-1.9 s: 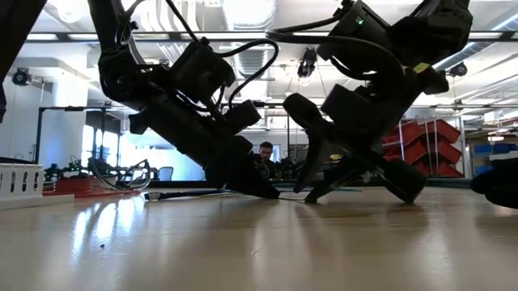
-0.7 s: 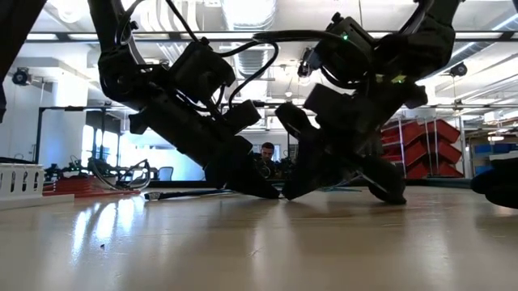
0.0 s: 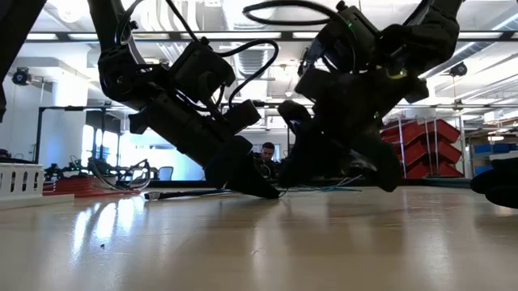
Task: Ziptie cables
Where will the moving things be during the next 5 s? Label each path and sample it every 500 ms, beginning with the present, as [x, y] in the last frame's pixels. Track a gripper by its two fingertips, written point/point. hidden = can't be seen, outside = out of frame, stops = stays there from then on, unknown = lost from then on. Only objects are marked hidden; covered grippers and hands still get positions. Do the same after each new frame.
black zip tie: [267, 196] [268, 196] [270, 196] [275, 197] [279, 197] [279, 197] [275, 197] [271, 196] [274, 196] stops
right gripper: [283, 188]/[278, 184] [294, 189]/[288, 185] [305, 190]/[299, 186] [323, 189]/[313, 184] [336, 191]/[322, 183] [332, 200]/[312, 184] [316, 201]/[301, 189] [300, 202]/[291, 193] [333, 188]/[313, 177] [323, 203]/[306, 185] [309, 203]/[294, 189]

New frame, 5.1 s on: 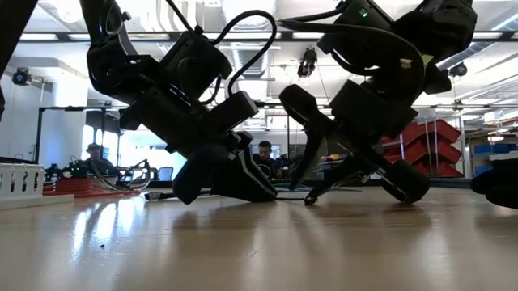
black zip tie: [274, 198] [271, 198] [268, 197] [265, 196] stops
left gripper: [274, 200]/[277, 195] [258, 188]/[261, 183] [242, 176]/[245, 172] [227, 164]/[230, 160] [223, 154]/[226, 149] [221, 161]/[231, 156] [234, 179]/[252, 173] [247, 186]/[264, 180] [255, 186]/[266, 181] [264, 186]/[268, 183] [261, 184]/[264, 181]
right gripper: [307, 203]/[291, 190] [300, 203]/[288, 192] [294, 203]/[285, 195] [287, 203]/[282, 197] [277, 195]/[272, 190] stops

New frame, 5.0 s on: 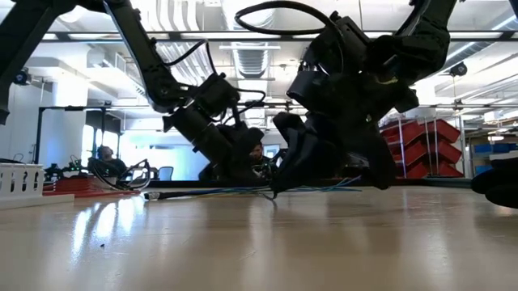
black zip tie: [262, 195] [253, 194] [253, 168] [255, 176] [257, 173] [255, 169] [253, 167] stops
multicolored cable bundle: [249, 191] [244, 186] [248, 187] [249, 190] [252, 190] [258, 190] stops
left gripper: [261, 184]/[264, 181] [258, 171]/[261, 167] [256, 166]/[257, 162] [255, 165]/[256, 161] [251, 160]/[252, 156] [253, 150]/[255, 145] [254, 149]/[256, 145] [255, 149]/[256, 145] [251, 148]/[253, 144] [256, 145]/[257, 141] [257, 145]/[258, 141]
right gripper: [275, 193]/[270, 188] [269, 182]/[265, 177] [253, 149]/[249, 145] [255, 148]/[251, 144] [261, 146]/[258, 142] [264, 143]/[261, 139] [261, 141]/[258, 137] stops

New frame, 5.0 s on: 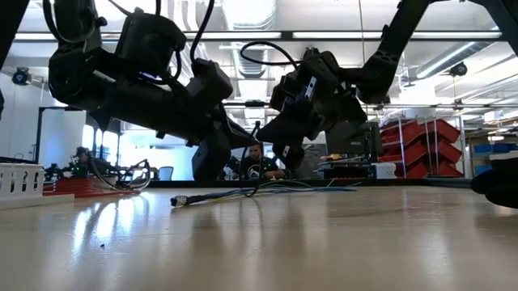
black zip tie: [253, 166] [253, 163] [253, 160] [253, 158] [255, 159] [256, 160] [255, 160] [255, 157] [255, 153] [254, 152] [257, 158]
multicolored cable bundle: [261, 190] [261, 189] [262, 188] [264, 188] [269, 190] [272, 191] [272, 190] [271, 188] [270, 187] [269, 186] [276, 189]
left gripper: [257, 145]/[258, 141] [259, 136]/[260, 132] [259, 130]/[260, 125] [257, 129]/[259, 123] [254, 137]/[255, 125] [251, 151]/[251, 138] [250, 158]/[251, 151] [252, 152]/[253, 148] [253, 142]/[254, 138] [251, 133]/[253, 129] [251, 145]/[252, 141]

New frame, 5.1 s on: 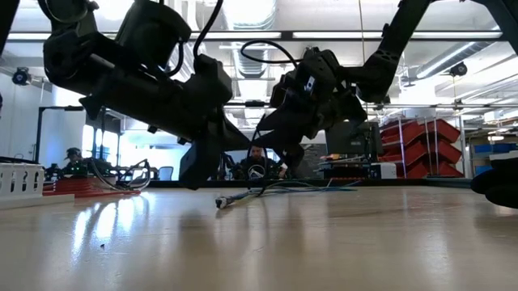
black zip tie: [257, 160] [254, 152] [256, 156] [265, 159] [271, 161] [273, 160] [274, 162] stops
multicolored cable bundle: [278, 190] [275, 187] [278, 189] [288, 190] [293, 190] [295, 190] stops
left gripper: [251, 148]/[252, 144] [247, 139]/[248, 134] [241, 141]/[243, 133] [248, 144]/[251, 138] [265, 132]/[270, 126] [263, 134]/[270, 127] [275, 143]/[281, 137] [274, 144]/[280, 139] [271, 143]/[277, 138] [268, 143]/[274, 137] [267, 145]/[272, 139]
right gripper: [253, 144]/[257, 127] [257, 144]/[256, 135] [261, 147]/[258, 142] [285, 168]/[280, 162] [289, 167]/[282, 160] [290, 167]/[282, 160] [290, 167]/[282, 160] [290, 167]/[282, 160] [290, 167]/[282, 160] [292, 169]/[282, 161] [285, 153]/[278, 146]

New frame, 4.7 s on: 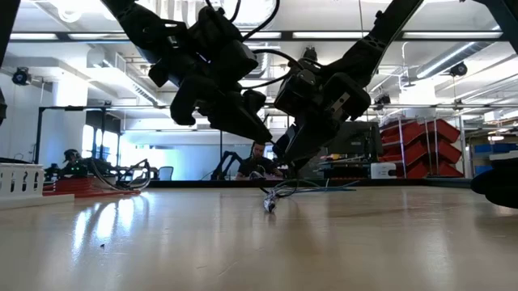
black zip tie: [274, 163] [276, 165] [276, 165] [276, 165] [275, 165] [274, 164] [274, 164] [274, 164] [274, 163] [277, 156] [279, 150]
right gripper: [294, 171]/[282, 161] [280, 141]/[274, 136] [275, 132]/[271, 127] [264, 129]/[260, 123] [266, 124]/[262, 118] [271, 119]/[268, 114] [271, 120]/[267, 114] [266, 126]/[262, 120] [264, 127]/[260, 122] [273, 114]/[270, 110] [291, 90]/[287, 85]

